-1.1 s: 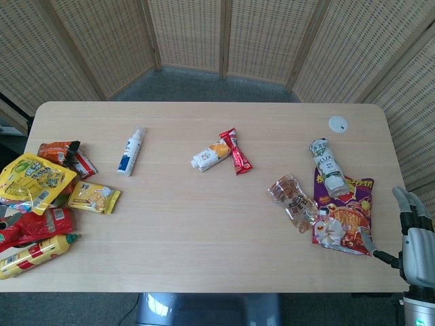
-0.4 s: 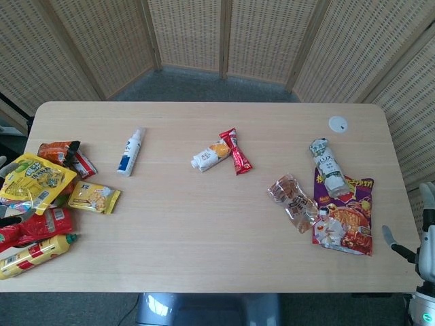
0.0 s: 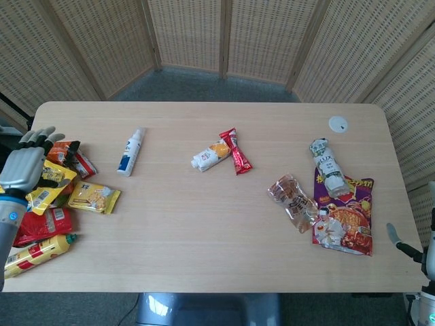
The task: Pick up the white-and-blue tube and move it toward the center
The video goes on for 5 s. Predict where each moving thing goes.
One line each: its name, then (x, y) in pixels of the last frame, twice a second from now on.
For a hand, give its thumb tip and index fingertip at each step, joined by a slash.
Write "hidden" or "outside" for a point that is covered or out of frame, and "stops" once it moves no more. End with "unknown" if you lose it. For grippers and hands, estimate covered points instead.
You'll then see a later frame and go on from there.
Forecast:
white-and-blue tube: (131, 152) (131, 152) (131, 152) (132, 152) (135, 152) (144, 154) (150, 156) (158, 160) (164, 163) (168, 164) (169, 163)
left robot hand: (69, 181)/(65, 136) (117, 156)/(117, 120) (128, 170)/(126, 139) (127, 173)/(125, 142) (129, 176)/(130, 143) (135, 173)/(135, 140) (139, 169)/(139, 137) (153, 177)/(154, 146) (163, 180)/(165, 150) (165, 177)/(168, 145) (163, 176)/(166, 143)
right robot hand: (388, 223)/(430, 183) (398, 221)/(434, 182) stops

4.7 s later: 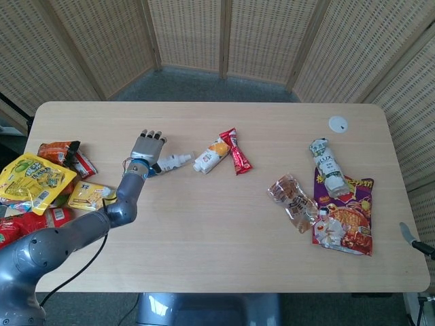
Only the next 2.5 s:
left robot hand: (162, 173)/(165, 140) (163, 179)/(167, 144) (165, 181)/(168, 148) (165, 180)/(169, 156) (163, 176)/(169, 157) (162, 173)/(168, 153)

